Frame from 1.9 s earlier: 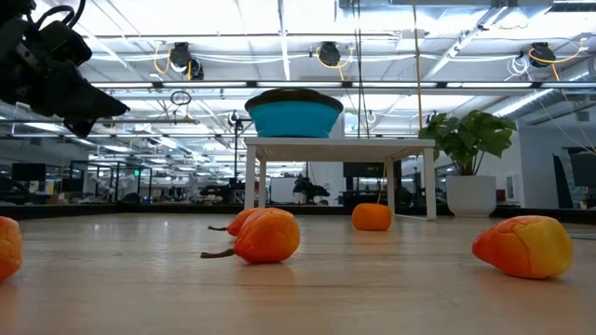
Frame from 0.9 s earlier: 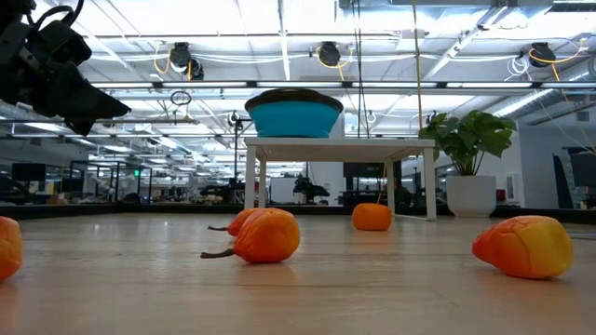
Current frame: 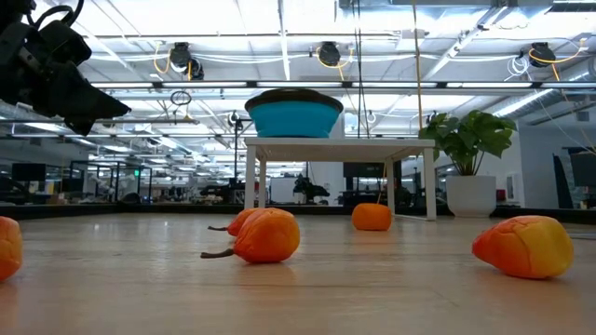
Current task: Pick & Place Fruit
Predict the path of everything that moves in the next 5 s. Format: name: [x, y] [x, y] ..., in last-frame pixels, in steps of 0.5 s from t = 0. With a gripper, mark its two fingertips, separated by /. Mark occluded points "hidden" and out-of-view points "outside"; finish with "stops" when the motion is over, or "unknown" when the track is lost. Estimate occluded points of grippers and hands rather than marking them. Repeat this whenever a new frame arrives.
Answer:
yellow mango: hidden hidden hidden hidden hidden hidden hidden [553, 15] hidden [348, 1] [344, 2]
robot's left gripper: [127, 111]/[127, 111] [127, 111]/[127, 111] [127, 111]/[127, 111] [127, 111]/[127, 111] [128, 111]/[127, 111] [128, 111]/[127, 111] [129, 108]/[128, 107] [134, 83]/[134, 83] [132, 80]/[132, 79] [136, 48]/[132, 38] [156, 27]/outside
robot's right gripper: outside outside outside outside outside outside outside outside/[498, 11] outside outside outside

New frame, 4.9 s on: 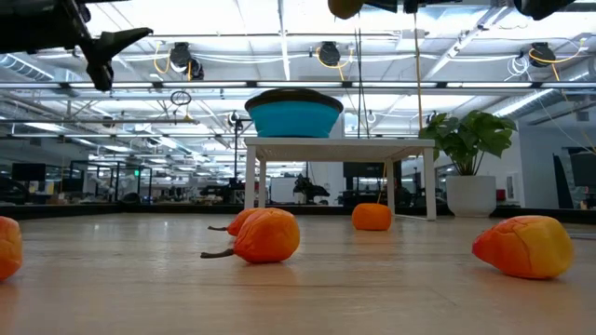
yellow mango: [346, 2] [341, 4] [342, 16] [346, 32] [344, 45] [343, 47] stops
robot's left gripper: [152, 27]/outside [172, 17]/outside outside outside outside [316, 23]/[333, 7] [329, 26]/[347, 11] [345, 34]/[364, 26] [343, 41]/[360, 35] stops
robot's right gripper: outside outside [332, 14]/[337, 12] [337, 37]/[343, 30] [335, 58]/[343, 47] [333, 56]/[340, 43] [332, 57]/[340, 45] [333, 59]/[340, 46] [333, 62]/[340, 47] [332, 61]/[342, 49] [333, 75]/[345, 64]

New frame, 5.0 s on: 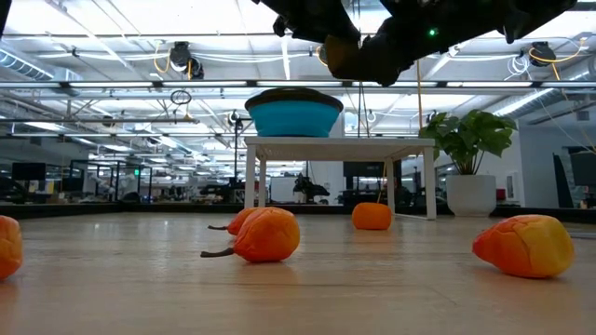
yellow mango: [341, 50] [321, 34] [304, 53] [303, 62] [303, 69] [298, 74] [293, 79] hidden hidden [299, 33] hidden
robot's left gripper: [345, 41]/[358, 37] [324, 22]/[337, 20] [305, 44]/[317, 41] [304, 55]/[315, 46] [300, 73]/[309, 59] [290, 85]/[300, 72] [286, 90]/[296, 76] [307, 27]/[304, 5] outside [303, 27]/[303, 3] [291, 72]/[297, 54]
robot's right gripper: [333, 75]/[345, 64] [340, 80]/[354, 70] [345, 78]/[353, 74] [361, 74]/[362, 74] [375, 53]/[375, 54] [379, 54]/[379, 54] [379, 55]/[379, 55] [381, 59]/[381, 59] stops

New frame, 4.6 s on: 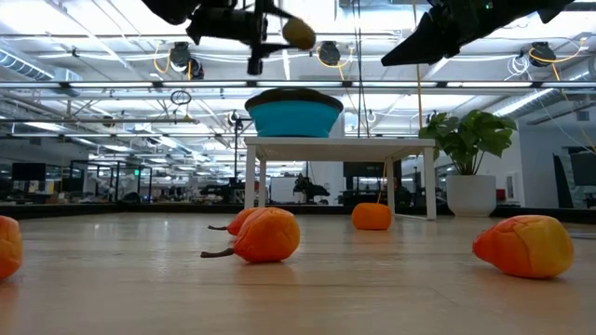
robot's left gripper: [300, 42]/[302, 20] [292, 72]/[298, 56] [288, 87]/[289, 88] [285, 89]/[286, 92] [283, 91]/[282, 96] [281, 58]/[283, 66] [257, 23]/[263, 17] [218, 16]/outside [199, 39]/[197, 29] [218, 56]/[218, 54] [176, 59]/[175, 57]
robot's right gripper: [382, 63]/[382, 63] [382, 63]/[382, 63] [382, 63]/[382, 63] [382, 63]/[382, 63] [382, 63]/[382, 63] [382, 63]/[382, 63] [382, 63]/[382, 63] [382, 61]/[382, 61] [385, 52]/[385, 52] [388, 46]/[388, 46] [369, 50]/[369, 50]

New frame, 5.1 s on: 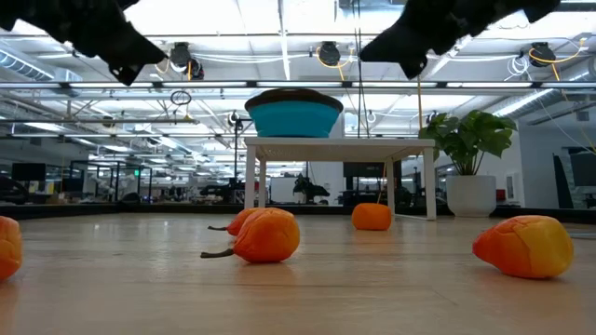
small orange tangerine: [372, 217] [372, 217] [372, 217] [372, 217] [372, 217] [372, 217] [372, 217] [318, 125] [265, 33] hidden hidden
robot's left gripper: [166, 57]/[166, 57] [137, 66]/[136, 65] [122, 61]/[119, 58] [118, 66]/[117, 66] [119, 67]/[116, 65] [119, 67]/[116, 65] [119, 67]/[116, 65] [123, 60]/[119, 58] [138, 38]/[135, 35] [171, 17]/[165, 8] outside
robot's right gripper: [362, 57]/[362, 57] [345, 99]/[345, 100] [352, 146]/[353, 149] [357, 190]/[357, 186] [365, 208]/[366, 201] [373, 232]/[377, 223] [369, 230]/[372, 225] [316, 181]/[324, 187] [244, 16]/[250, 39] outside outside

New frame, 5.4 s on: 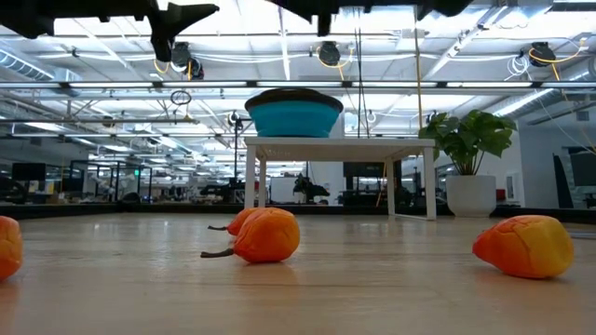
small orange tangerine: hidden [301, 9] [304, 17] [305, 20] [305, 20] [304, 22] [300, 34] [291, 59] [279, 79] [270, 84] [270, 85]
robot's left gripper: [219, 5]/outside [261, 2]/outside [298, 14]/outside [305, 26]/[322, 8] [308, 24]/[321, 10] [311, 21]/[319, 12] [302, 33]/[311, 26] [295, 61]/[303, 56] [280, 84]/[287, 80] [273, 88]/[279, 83] [278, 97]/[284, 93]
robot's right gripper: outside [292, 15]/[299, 12] [299, 27]/[304, 17] [301, 30]/[305, 19] [301, 29]/[305, 18] [301, 33]/[306, 21] [324, 59]/[329, 41] [352, 59]/[353, 56] [362, 47]/[362, 47] [366, 39]/[366, 39] [372, 45]/[372, 45]

